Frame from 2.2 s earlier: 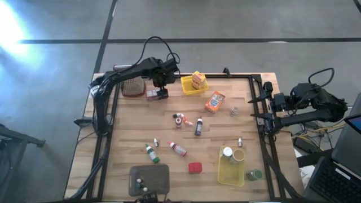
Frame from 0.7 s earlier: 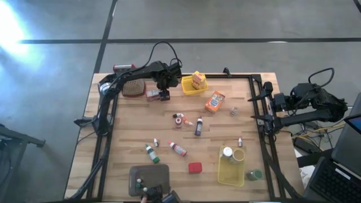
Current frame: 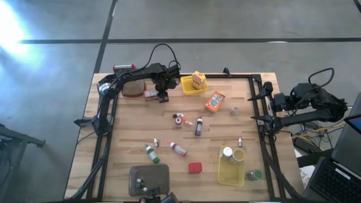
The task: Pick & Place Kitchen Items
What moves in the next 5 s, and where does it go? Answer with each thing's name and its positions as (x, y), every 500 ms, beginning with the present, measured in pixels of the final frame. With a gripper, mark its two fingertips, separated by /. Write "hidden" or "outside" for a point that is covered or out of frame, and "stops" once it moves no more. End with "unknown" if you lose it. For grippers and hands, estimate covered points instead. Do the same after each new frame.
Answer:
pink and white box: (153, 94) (162, 90) (181, 80) (190, 73) (185, 74) (188, 75) (188, 76) (189, 77) (189, 77) stops
robot's left gripper: (161, 91)/(162, 96) (163, 85)/(165, 90) (189, 69)/(193, 73) (188, 65)/(194, 68) (180, 69)/(186, 70) (185, 70)/(191, 71) (184, 71)/(190, 72) (184, 72)/(190, 72) (185, 72)/(191, 73) (184, 72)/(192, 73) (186, 66)/(193, 68)

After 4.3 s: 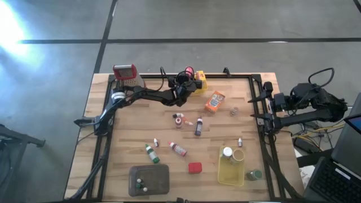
robot's left gripper: (185, 72)/(191, 73) (185, 70)/(192, 71) (188, 65)/(195, 69) (182, 81)/(187, 88) (155, 85)/(160, 92) (148, 90)/(153, 97) (147, 97)/(152, 104) (146, 101)/(150, 108) (143, 105)/(147, 111) (142, 106)/(145, 113) (142, 107)/(145, 113)
robot's right gripper: (250, 115)/(248, 103) (250, 114)/(248, 104) (250, 115)/(248, 104) (250, 116)/(247, 103) (251, 117)/(247, 101) (250, 117)/(247, 102) (250, 116)/(247, 103) (250, 115)/(247, 104) (238, 110)/(240, 100) (231, 112)/(234, 101) (234, 106)/(238, 99)

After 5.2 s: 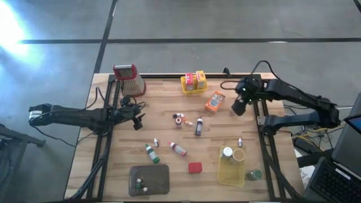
robot's right gripper: (234, 104)/(240, 98) (232, 108)/(238, 101) (231, 110)/(236, 104) (232, 111)/(238, 105) (232, 111)/(239, 106) (224, 109)/(229, 104) (211, 132)/(211, 123) (201, 160)/(199, 150) (195, 167)/(194, 156) (194, 171)/(193, 159) (194, 173)/(193, 160)

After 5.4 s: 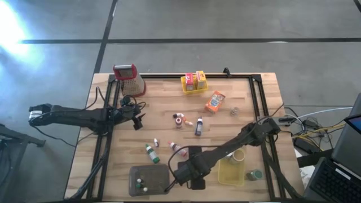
robot's right gripper: (195, 174)/(194, 162) (195, 175)/(194, 162) (195, 174)/(194, 164) (195, 174)/(194, 164) (195, 173)/(194, 164) (195, 172)/(197, 163) (206, 168)/(212, 161) (213, 168)/(222, 165) (213, 170)/(223, 170) (218, 170)/(227, 171) (225, 161)/(234, 162)

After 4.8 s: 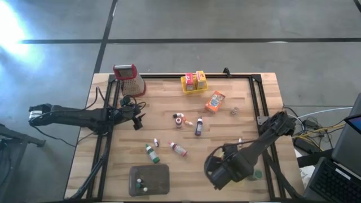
robot's right gripper: (221, 166)/(231, 167) (224, 161)/(234, 163) (224, 162)/(234, 163) (223, 163)/(233, 164) (221, 165)/(230, 166) (218, 166)/(228, 167) (215, 165)/(225, 166) (216, 164)/(225, 165) (215, 164)/(226, 165) (216, 164)/(229, 166) (209, 158)/(221, 158)

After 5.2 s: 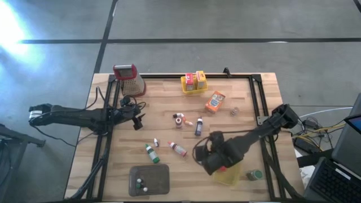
robot's right gripper: (204, 149)/(214, 148) (201, 135)/(209, 131) (215, 122)/(220, 118) (228, 111)/(232, 109) (237, 105)/(238, 105) (239, 107)/(240, 106) (249, 104)/(249, 103) (253, 102)/(254, 100) stops

